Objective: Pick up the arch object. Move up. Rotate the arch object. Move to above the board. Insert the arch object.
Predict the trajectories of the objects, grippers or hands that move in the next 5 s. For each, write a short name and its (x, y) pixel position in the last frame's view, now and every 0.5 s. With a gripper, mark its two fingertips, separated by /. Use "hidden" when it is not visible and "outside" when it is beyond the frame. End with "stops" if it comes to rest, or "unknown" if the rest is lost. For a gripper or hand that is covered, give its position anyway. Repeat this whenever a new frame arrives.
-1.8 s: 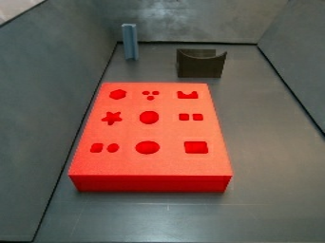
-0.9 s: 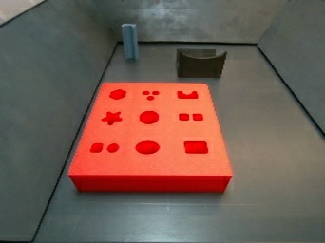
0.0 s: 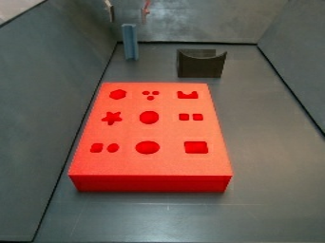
blue arch-shaped peg: (130, 42) (130, 42) (130, 42) (130, 42) (130, 41) (130, 32) (134, 19) (139, 7) (141, 0) (140, 0) (138, 0)
gripper: (143, 24)/(116, 22) (145, 36)/(118, 34) (140, 38)/(124, 38) (136, 39)/(125, 38) (137, 39)/(125, 38) (137, 29)/(125, 29) (143, 15)/(130, 15) outside outside outside outside

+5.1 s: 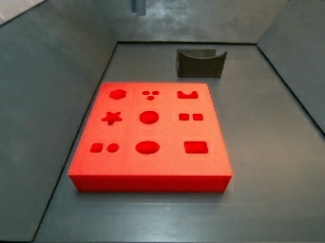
blue arch-shaped peg: (138, 0) (138, 0) (138, 0) (139, 0) (139, 0) (140, 0) (140, 0) (139, 1) (140, 23) (142, 45) (143, 54)
gripper: outside outside outside outside outside outside outside outside (134, 21)/(149, 21) (136, 41)/(150, 41) (137, 52)/(151, 52)

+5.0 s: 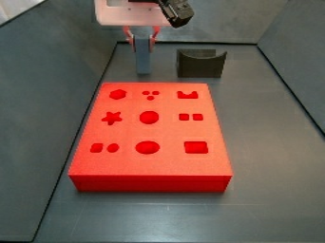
gripper: (137, 52)/(151, 52) (129, 50)/(160, 50) (127, 29)/(160, 29) (125, 29)/(158, 26) (127, 31)/(155, 24) (131, 33)/(152, 23) (136, 34)/(147, 22) (143, 34)/(141, 22) (148, 33)/(136, 23) (154, 32)/(131, 24) (157, 30)/(128, 25)

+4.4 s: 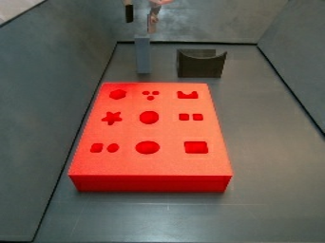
blue arch-shaped peg: (143, 54) (143, 54) (143, 54) (143, 54) (143, 54) (144, 47) (146, 27) hidden hidden hidden hidden
gripper: (153, 32)/(132, 24) (156, 31)/(128, 25) (158, 29)/(126, 27) (158, 31)/(125, 30) (157, 49)/(126, 48) (151, 54)/(137, 54) (155, 29)/(140, 30) outside outside outside outside

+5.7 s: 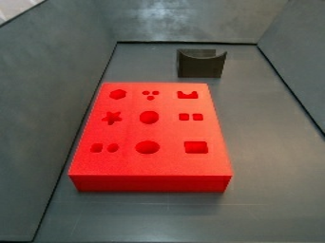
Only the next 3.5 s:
blue arch-shaped peg: hidden (189, 0) (194, 37) (192, 48) (190, 59) (187, 70) (193, 72) (190, 74)
gripper: outside outside (208, 39)/(186, 39) (205, 64)/(185, 65) (203, 73)/(183, 73) (199, 74)/(180, 75) (204, 76)/(185, 76) (199, 82)/(181, 82)

